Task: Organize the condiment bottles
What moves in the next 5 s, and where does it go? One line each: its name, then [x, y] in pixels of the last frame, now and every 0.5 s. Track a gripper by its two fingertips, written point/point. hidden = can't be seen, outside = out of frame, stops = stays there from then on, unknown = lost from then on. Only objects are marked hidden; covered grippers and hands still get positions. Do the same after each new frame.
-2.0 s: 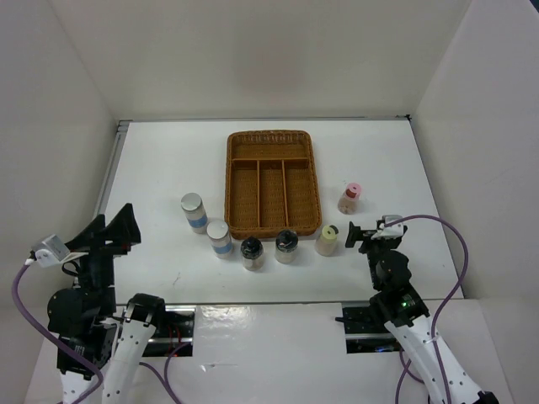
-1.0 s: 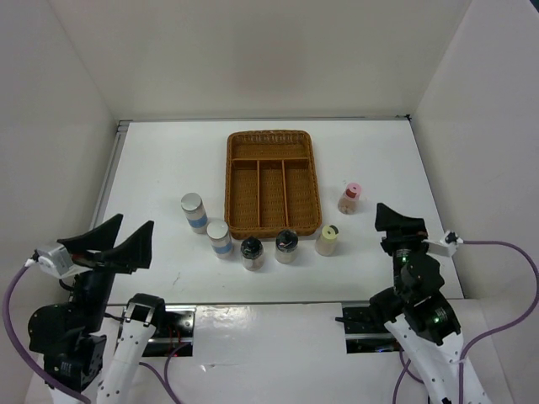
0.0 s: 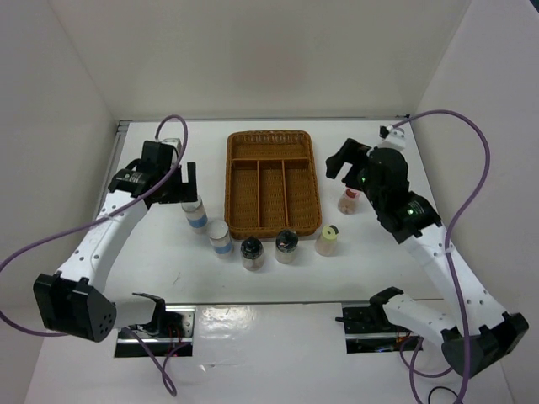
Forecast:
white bottle with blue label: [195, 212] [195, 212] [195, 212] [195, 212] [195, 212] [191, 188] [190, 162] [226, 162] [239, 162] [243, 162] [243, 165]
robot's left gripper: [164, 198]/[194, 196] [172, 195]/[202, 196] [174, 198]/[203, 198] [174, 202]/[204, 203] [177, 205]/[204, 205] [181, 205]/[202, 205] [176, 151]/[198, 150] [217, 152]/[238, 154] [230, 152]/[249, 154] [234, 153]/[253, 155] [233, 156]/[252, 158]
robot's right gripper: [329, 160]/[357, 169] [321, 159]/[349, 167] [321, 160]/[349, 167] [319, 161]/[347, 169] [320, 163]/[348, 170] [319, 166]/[347, 173] [323, 170]/[351, 178] [337, 170]/[363, 181] [337, 174]/[363, 184] stops

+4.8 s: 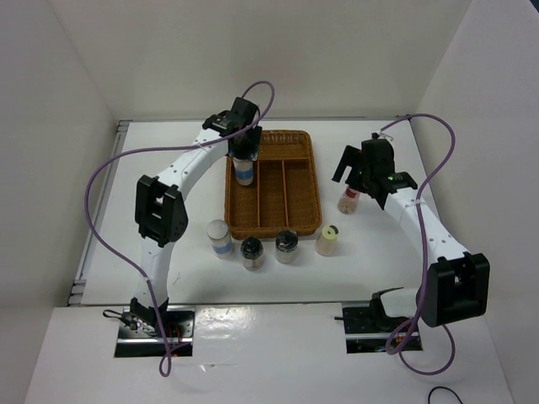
white bottle with blue label: [220, 238] [220, 238] [220, 238] [220, 238] [220, 238] [220, 238] [220, 238] [220, 238] [216, 236] [216, 213] [226, 184]
robot's left gripper: [234, 156]/[253, 159] [230, 154]/[253, 158] [229, 149]/[256, 155] [200, 175]/[232, 177] [200, 205]/[230, 208] [200, 231]/[230, 235] [200, 232]/[230, 236] [203, 229]/[230, 233] [207, 229]/[228, 232] [203, 205]/[226, 208] [216, 173]/[238, 176]
robot's right gripper: [336, 175]/[362, 186] [335, 177]/[361, 187] [337, 183]/[363, 194] [335, 192]/[361, 202] [335, 193]/[360, 202] [335, 190]/[361, 199] stops

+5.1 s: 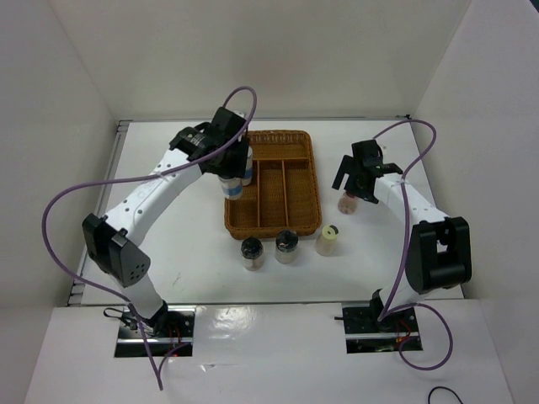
white bottle with blue label: [229, 178] [236, 173] [240, 178] [242, 180] stops
pink-capped spice bottle: [349, 199] [349, 199] [349, 198] [348, 198] [347, 197] [348, 192] [322, 144] [279, 155] [275, 163] [273, 167] [272, 167]
robot's left gripper: [219, 170]/[241, 173] [227, 164]/[247, 167] [232, 168]/[251, 172] [233, 172]/[252, 176] [231, 173]/[255, 177] [227, 167]/[254, 173] [200, 146]/[232, 147] [181, 167]/[212, 164] [175, 168]/[206, 163] [175, 172]/[206, 167] [176, 173]/[206, 168]
robot's right gripper: [339, 188]/[365, 198] [338, 186]/[363, 196] [338, 187]/[361, 195] [340, 187]/[359, 194] [343, 189]/[357, 194] [344, 185]/[359, 190] [322, 132]/[338, 135] [273, 150]/[288, 148] [269, 156]/[282, 154] [268, 160]/[282, 159] [267, 163]/[283, 160]

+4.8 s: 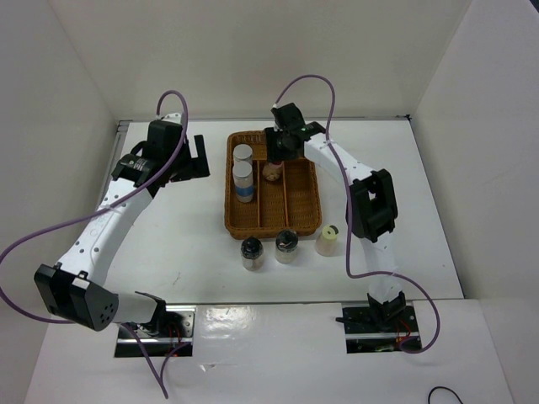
yellow-capped spice bottle: [327, 241] [327, 241] [327, 241] [327, 241] [327, 241] [326, 240] [321, 233] [305, 197] [284, 174] [277, 178] [275, 185]
robot's left gripper: [176, 172]/[206, 168] [176, 174]/[207, 170] [180, 174]/[210, 170] [181, 183]/[211, 180] [179, 185]/[208, 182] [178, 186]/[208, 182] [178, 186]/[208, 182] [184, 187]/[213, 183] [184, 186]/[213, 181] [185, 182]/[214, 177] [185, 181]/[213, 176]
robot's right gripper: [268, 161]/[281, 159] [266, 164]/[288, 162] [301, 158]/[331, 158] [320, 223]/[349, 228] [317, 226]/[342, 232] [321, 230]/[335, 234] [322, 231]/[338, 235] [310, 179]/[327, 181] [279, 163]/[295, 163] [271, 170]/[285, 170] [268, 177]/[285, 176]

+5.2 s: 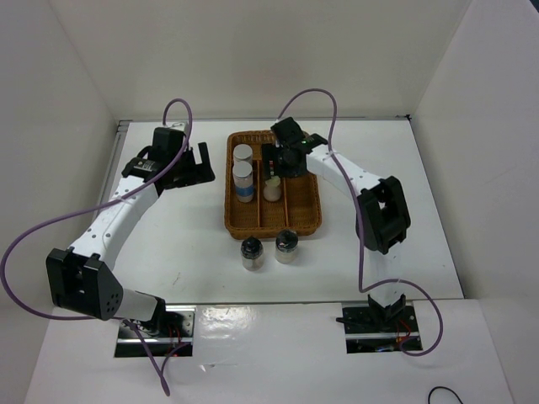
black-capped glass jar: [286, 247] [286, 247] [286, 247] [286, 247] [286, 247] [286, 245] [288, 246] [289, 237] [298, 214] [305, 183] [300, 167]
robot's left gripper: [185, 181]/[213, 176] [186, 181]/[214, 176] [185, 183]/[213, 178] [184, 187]/[212, 183] [184, 187]/[212, 183] [183, 187]/[212, 183] [183, 188]/[212, 185] [183, 189]/[212, 185] [183, 189]/[212, 185] [184, 191]/[212, 187] [180, 178]/[208, 173]
robot's right gripper: [265, 179]/[289, 177] [286, 172]/[311, 170] [284, 225]/[304, 222] [279, 238]/[297, 233] [281, 238]/[294, 236] [284, 236]/[289, 235] [285, 238]/[290, 236] [288, 229]/[293, 228] [300, 202]/[305, 201] [305, 172]/[309, 171] [299, 153]/[304, 152]

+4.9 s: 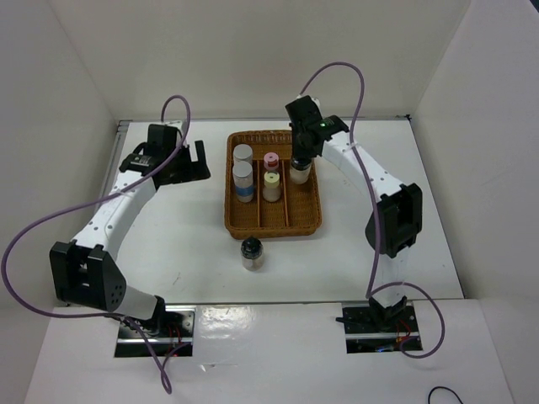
black-capped glass jar: [252, 253] [252, 253] [252, 253] [252, 253] [252, 253] [252, 253] [252, 253] [253, 253] [255, 254] [259, 256] [271, 234]
robot's left gripper: [181, 178]/[209, 174] [172, 176]/[199, 171] [170, 176]/[196, 170] [172, 186]/[198, 180] [169, 193]/[195, 186] [169, 195]/[195, 187] stops
robot's right gripper: [300, 154]/[304, 154] [297, 155]/[301, 154] [287, 153]/[312, 152] [258, 192]/[287, 182] [254, 246]/[279, 234] [247, 246]/[267, 236] [245, 242]/[259, 234] [248, 241]/[256, 237] [248, 246]/[257, 240] [252, 245]/[259, 241] [265, 225]/[273, 222]

